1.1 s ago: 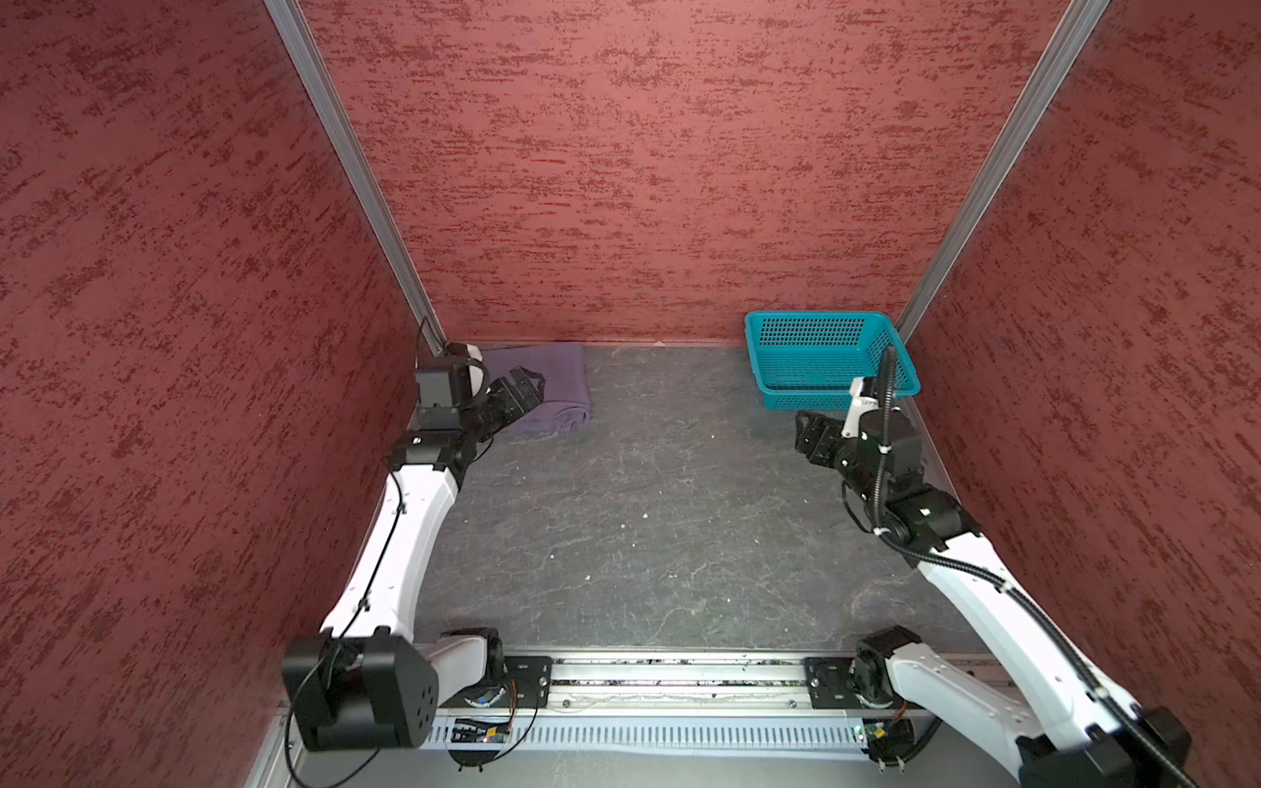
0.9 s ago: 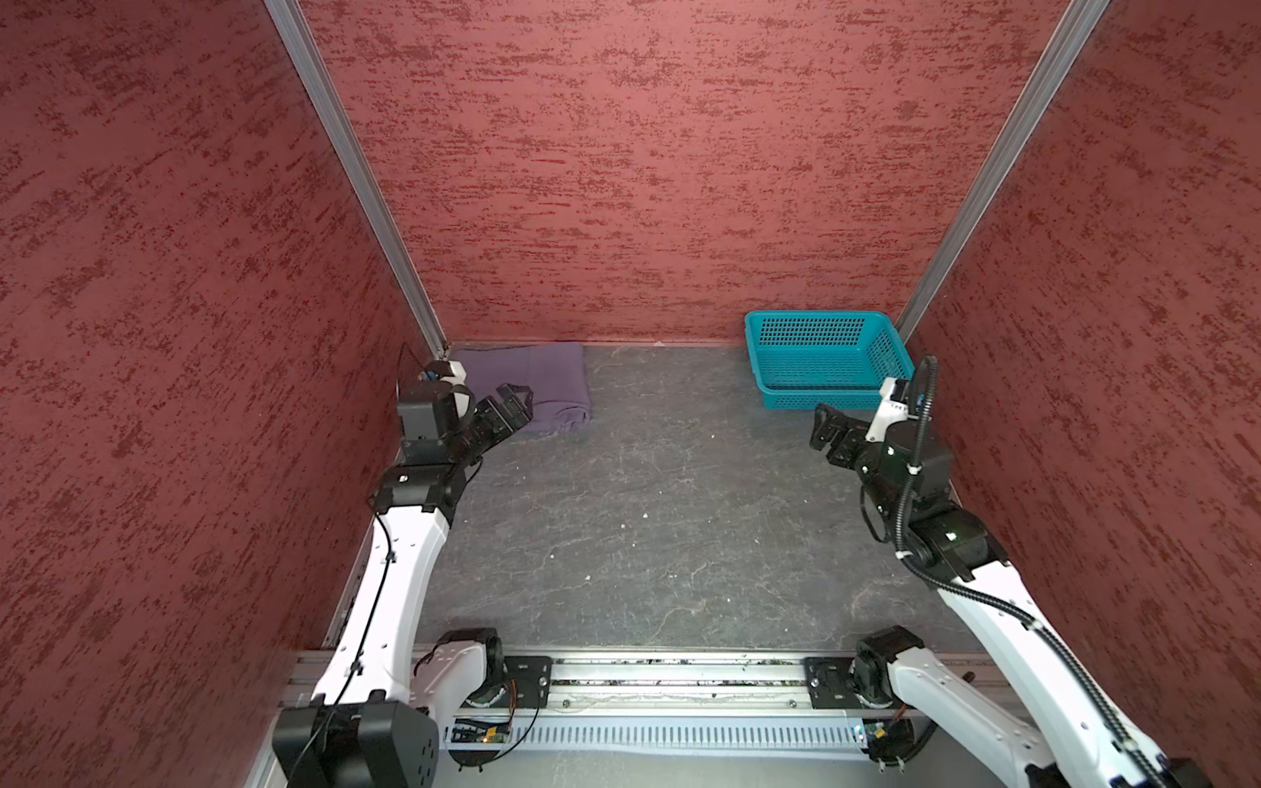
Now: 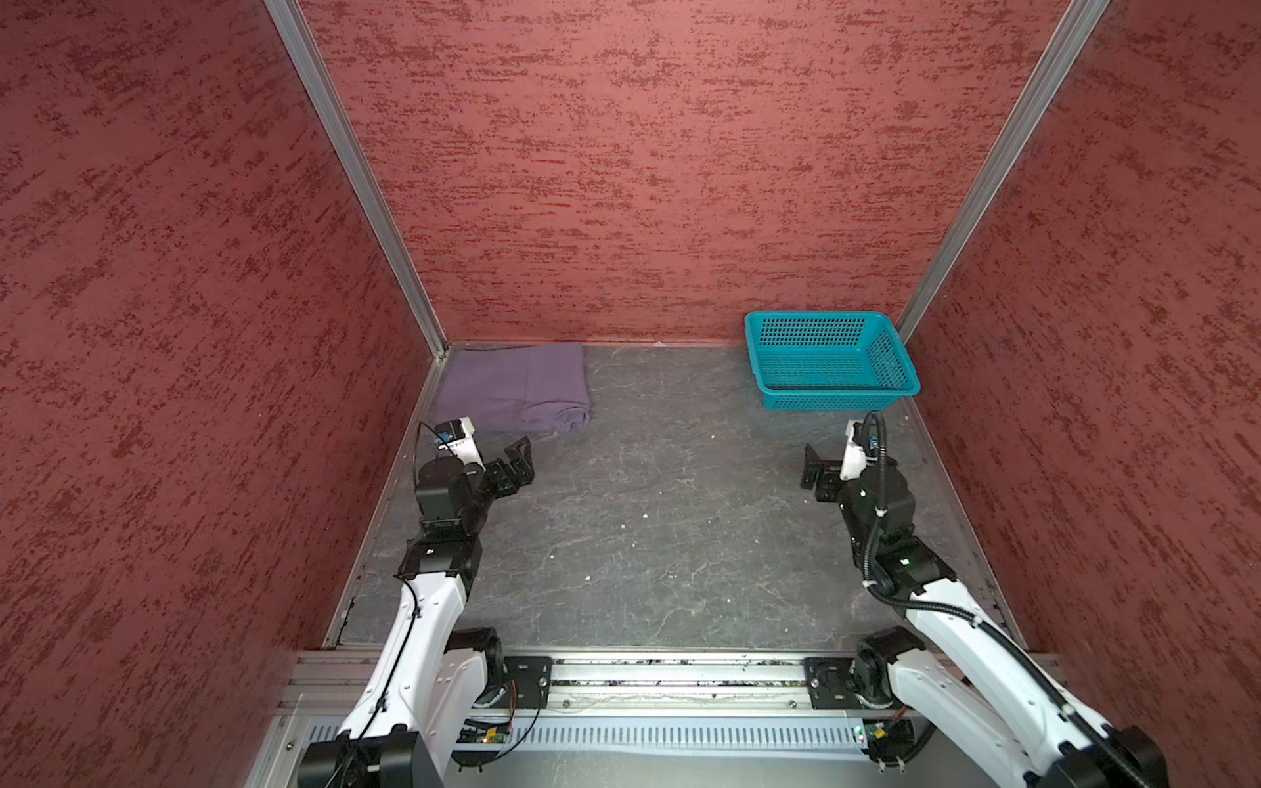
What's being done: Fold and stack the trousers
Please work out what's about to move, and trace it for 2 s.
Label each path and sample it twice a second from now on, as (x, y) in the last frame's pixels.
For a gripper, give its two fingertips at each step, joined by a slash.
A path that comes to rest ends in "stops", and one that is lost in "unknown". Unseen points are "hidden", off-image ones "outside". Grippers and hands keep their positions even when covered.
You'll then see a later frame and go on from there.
robot's right gripper: (809, 447)/(863, 448) (834, 473)/(886, 484) (854, 459)/(902, 477) (831, 445)/(875, 455) (824, 443)/(869, 450)

